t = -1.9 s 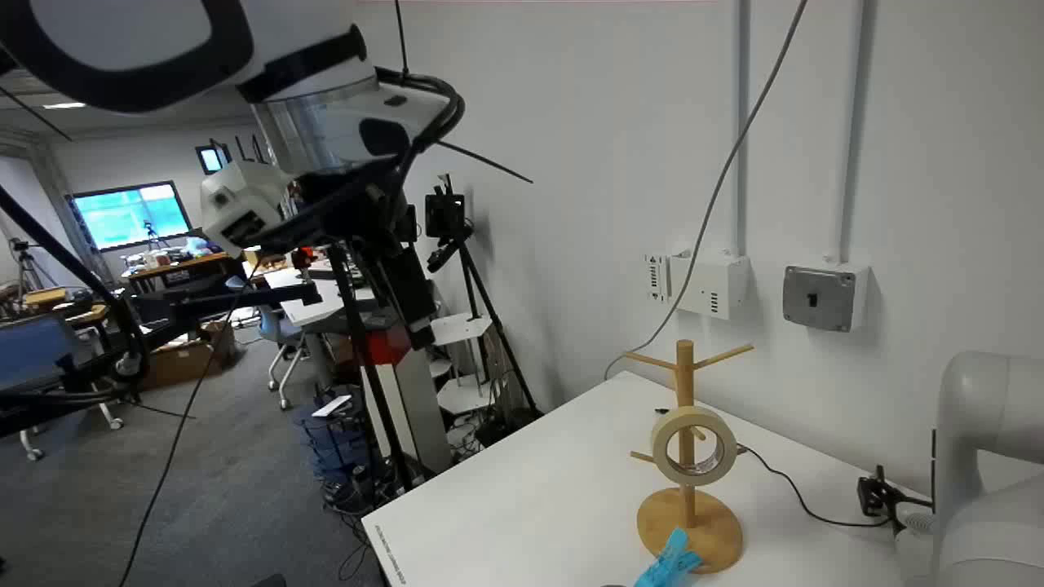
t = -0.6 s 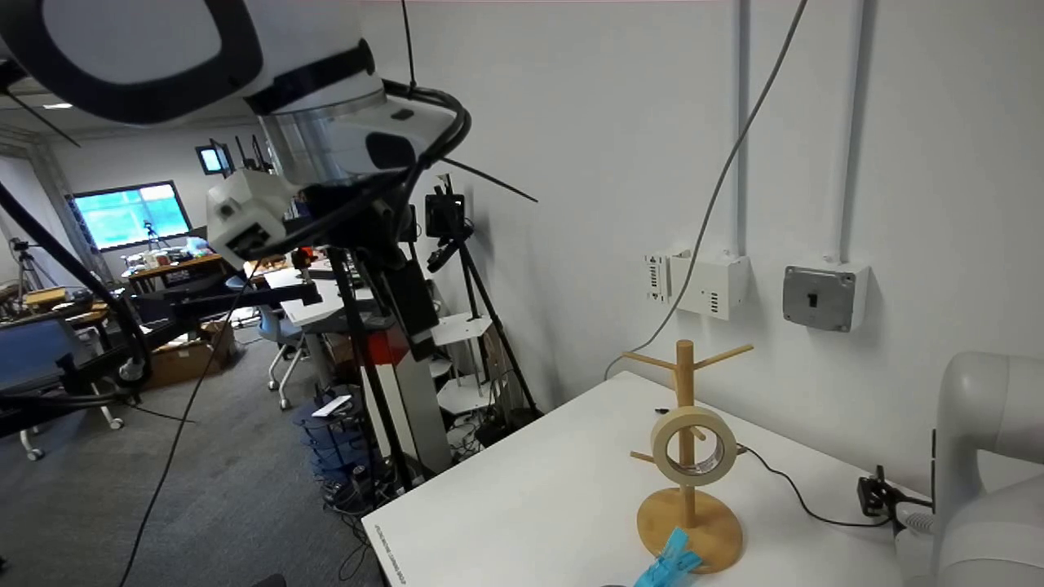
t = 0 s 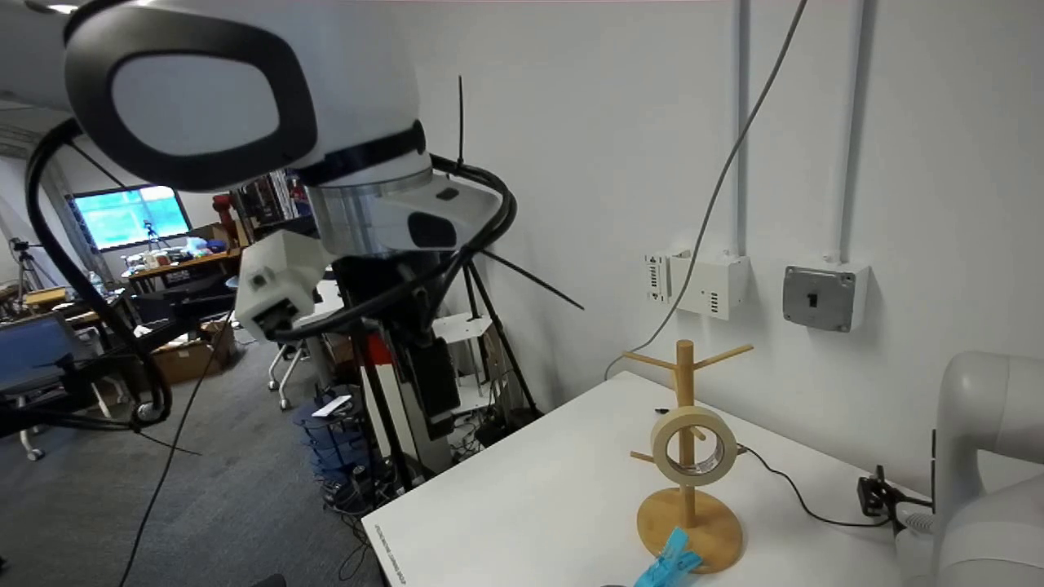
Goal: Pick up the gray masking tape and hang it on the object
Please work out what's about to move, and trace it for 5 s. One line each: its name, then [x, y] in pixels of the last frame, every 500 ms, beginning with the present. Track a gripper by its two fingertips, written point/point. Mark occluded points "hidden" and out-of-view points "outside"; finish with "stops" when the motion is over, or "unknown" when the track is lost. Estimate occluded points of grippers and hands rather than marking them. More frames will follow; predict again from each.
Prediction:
gripper: [442, 434]/[414, 384] [482, 524]/[451, 460] [541, 574]/[506, 507] [544, 579]/[509, 513] outside/[506, 538] outside/[518, 562] outside/[542, 581] outside outside outside outside

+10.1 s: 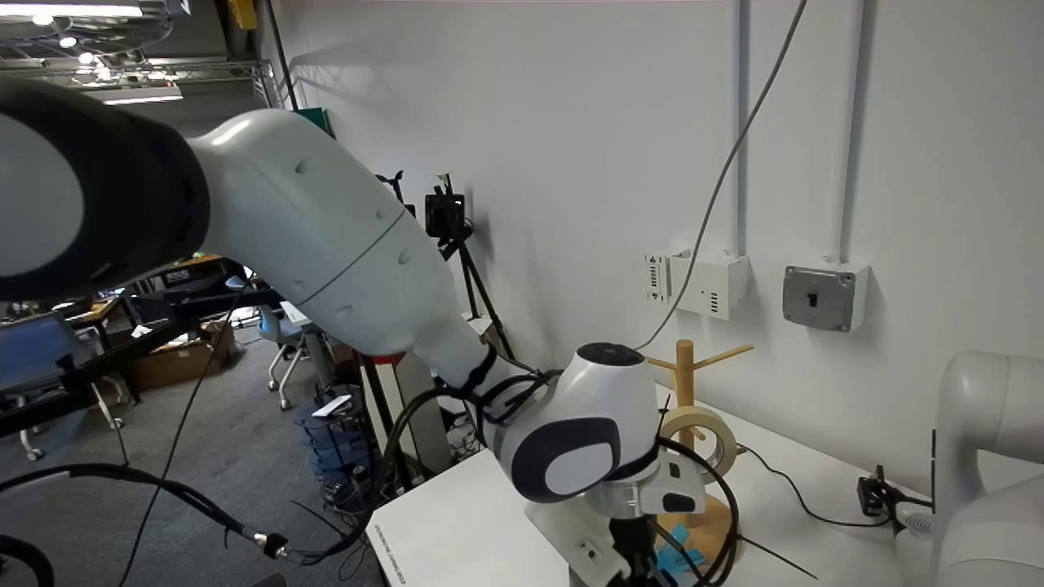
gray tape roll: [600, 584] [586, 554] [581, 518] [583, 480] [611, 465] [639, 450] [667, 437] [687, 441] [705, 442] stops
gripper: outside [616, 579]/[607, 571] [604, 546]/[594, 539] [620, 496]/[609, 490] [620, 492]/[609, 487] [652, 476]/[640, 471] [716, 449]/[702, 445] [746, 470]/[732, 464] [752, 449]/[739, 444] [753, 457]/[740, 452] [748, 463]/[735, 457]

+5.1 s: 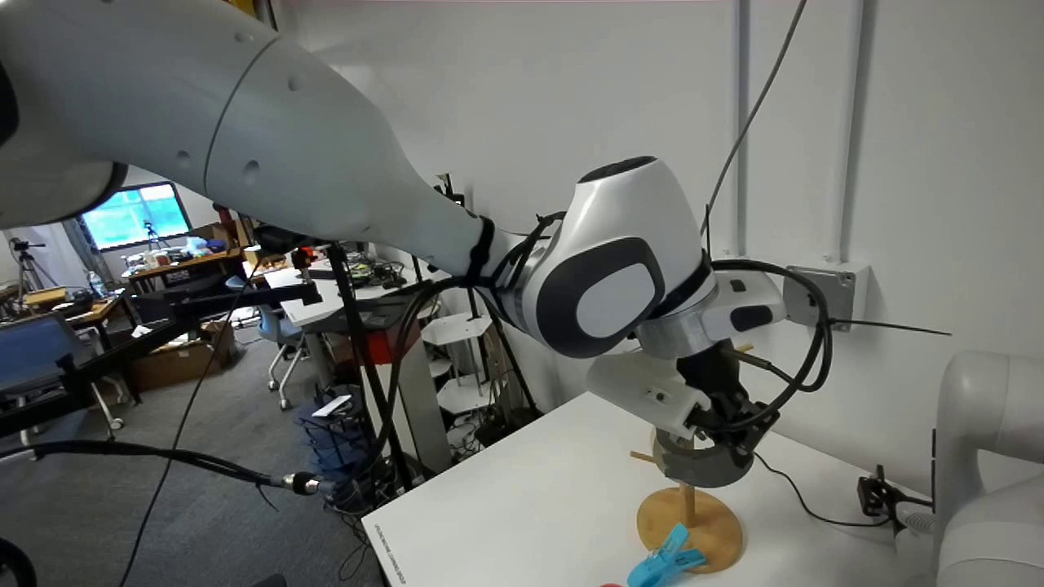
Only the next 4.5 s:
gripper: [746, 463]/[733, 458] [739, 463]/[726, 457] [756, 478]/[707, 454] [770, 479]/[701, 449] [740, 436]/[676, 417] [689, 403]/[633, 389] [641, 421]/[593, 402] [602, 438]/[559, 416] [590, 461]/[548, 435] [598, 437]/[556, 414]

